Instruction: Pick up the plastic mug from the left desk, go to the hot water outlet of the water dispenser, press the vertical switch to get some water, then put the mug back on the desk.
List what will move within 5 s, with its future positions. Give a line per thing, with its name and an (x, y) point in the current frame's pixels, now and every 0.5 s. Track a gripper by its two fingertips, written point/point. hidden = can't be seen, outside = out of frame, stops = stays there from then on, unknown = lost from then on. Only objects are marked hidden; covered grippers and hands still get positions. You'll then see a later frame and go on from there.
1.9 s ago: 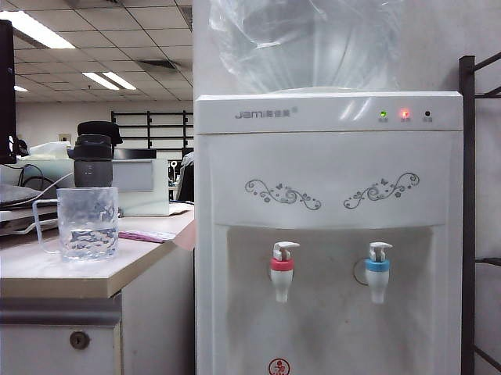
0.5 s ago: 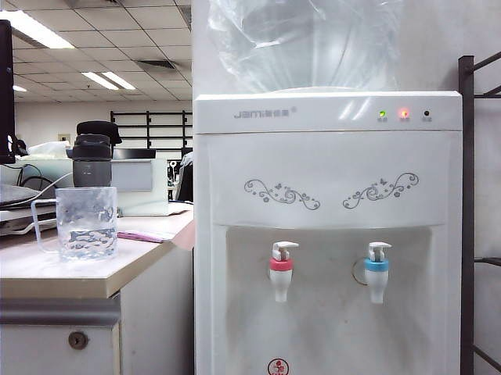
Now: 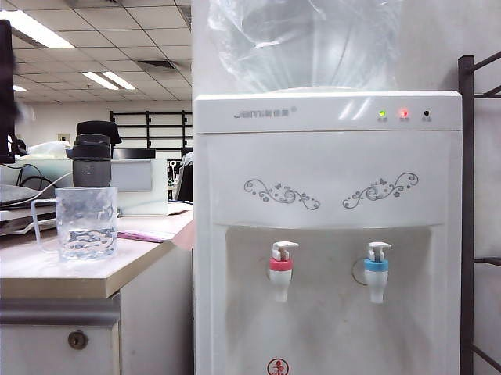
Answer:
clear plastic mug: (84, 223) (84, 223) (84, 223) (84, 223) (84, 223) (85, 223) (86, 223) (75, 224) (73, 224) (78, 216) (84, 205)
robot's left gripper: (20, 113)/(21, 113) outside outside/(27, 183) outside/(40, 200) outside/(47, 219) outside/(47, 209) (7, 229)/(58, 225) (33, 225)/(35, 225) (33, 225)/(35, 225) (34, 220)/(37, 220) (36, 202)/(39, 202)
robot's right gripper: outside outside outside outside outside (300, 24)/(329, 40) (297, 19)/(327, 35) (298, 18)/(327, 34) (305, 30)/(335, 48) (309, 47)/(339, 62) (311, 51)/(343, 65)

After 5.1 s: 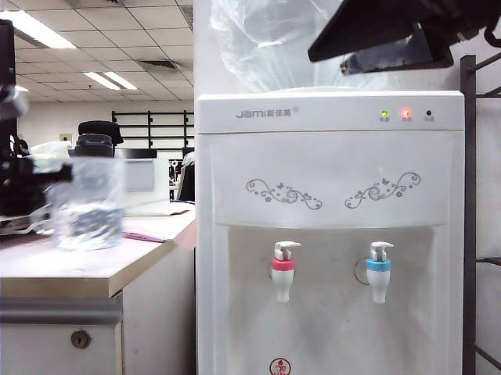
clear plastic mug: (85, 204) (211, 205) (229, 230) (231, 282) (309, 283) (303, 321) (276, 331) (256, 347) (276, 353) (290, 352) (290, 353)
robot's left gripper: (43, 199)/(46, 198) (179, 192)/(181, 191) (191, 213)/(193, 213) (191, 246)/(194, 246) (284, 238)/(286, 238) (272, 302)/(274, 302) (237, 320)/(239, 321) (219, 343)/(221, 343) (236, 346)/(239, 346) (243, 345)/(245, 345) (243, 347)/(245, 347)
robot's right gripper: (312, 54)/(343, 68) (330, 54)/(363, 65) (354, 26)/(390, 37) (357, 34)/(392, 43) (358, 43)/(394, 51) (361, 51)/(396, 58) stops

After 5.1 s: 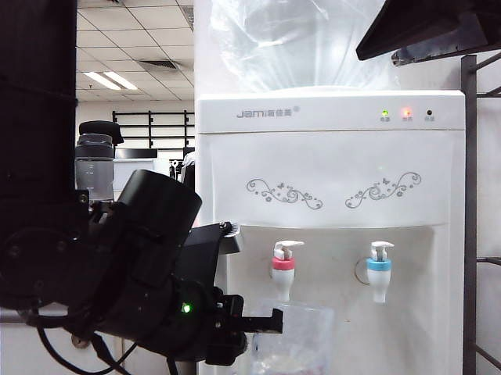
clear plastic mug: (290, 353) (285, 351) (283, 341) (285, 331) stops
robot's left gripper: (244, 342)/(246, 343) (238, 340)/(240, 341) (238, 316)/(240, 316) stops
robot's right gripper: (361, 51)/(396, 58) (360, 51)/(396, 57) (361, 51)/(396, 58) (360, 51)/(396, 57) (360, 51)/(396, 57) (357, 77)/(359, 77) (316, 208)/(317, 208) (283, 205)/(284, 205) (295, 233)/(296, 232) (289, 247)/(290, 246) (290, 252)/(291, 252)

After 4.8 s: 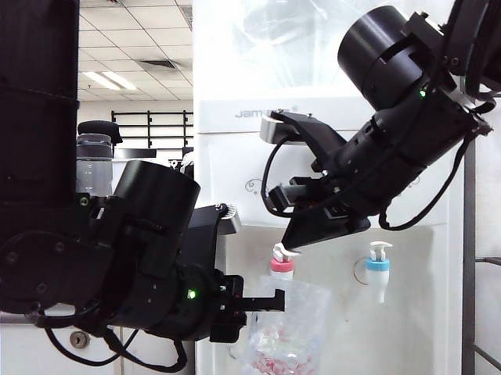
robot's right gripper: (288, 248)/(289, 248) (293, 260)/(294, 260) (295, 262)/(296, 262) (294, 261)/(295, 261) (296, 259)/(297, 259) (296, 259)/(297, 259) (296, 259)/(297, 259) (291, 229)/(292, 228) (311, 145)/(312, 145) outside outside

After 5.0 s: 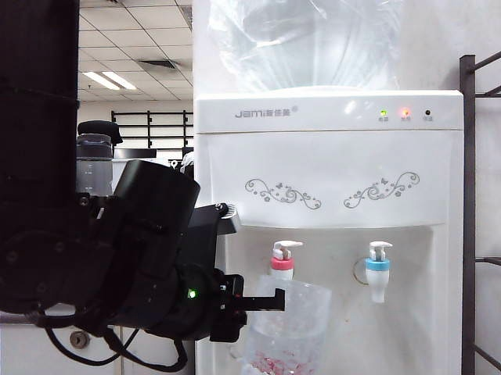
clear plastic mug: (285, 331) (285, 331) (283, 330) (275, 319) (275, 318) (283, 318) stops
robot's left gripper: (239, 312)/(241, 312) (239, 312)/(241, 312) (241, 309)/(243, 309) (233, 302)/(235, 303) (233, 299)/(235, 300) (246, 300)/(248, 300) stops

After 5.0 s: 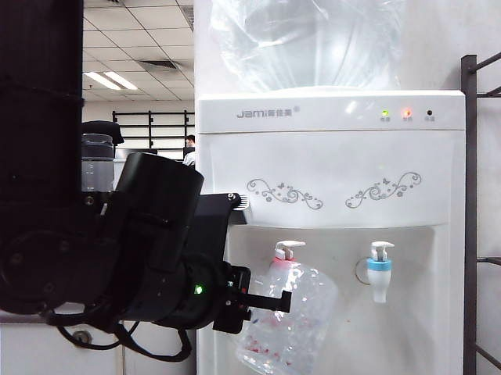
clear plastic mug: (285, 320) (292, 337) (292, 339) (296, 352) (295, 349) (298, 321) (299, 323) (299, 321) (303, 296) (306, 273) (306, 264)
robot's left gripper: (247, 299)/(250, 300) (252, 322)/(254, 323) (253, 326)/(255, 326) (254, 343)/(256, 343) (253, 337)/(255, 337) (258, 291)/(260, 291) (263, 293)/(266, 293) (258, 301)/(261, 301) (260, 279)/(263, 280) (260, 241)/(262, 241) (266, 243)/(268, 243)

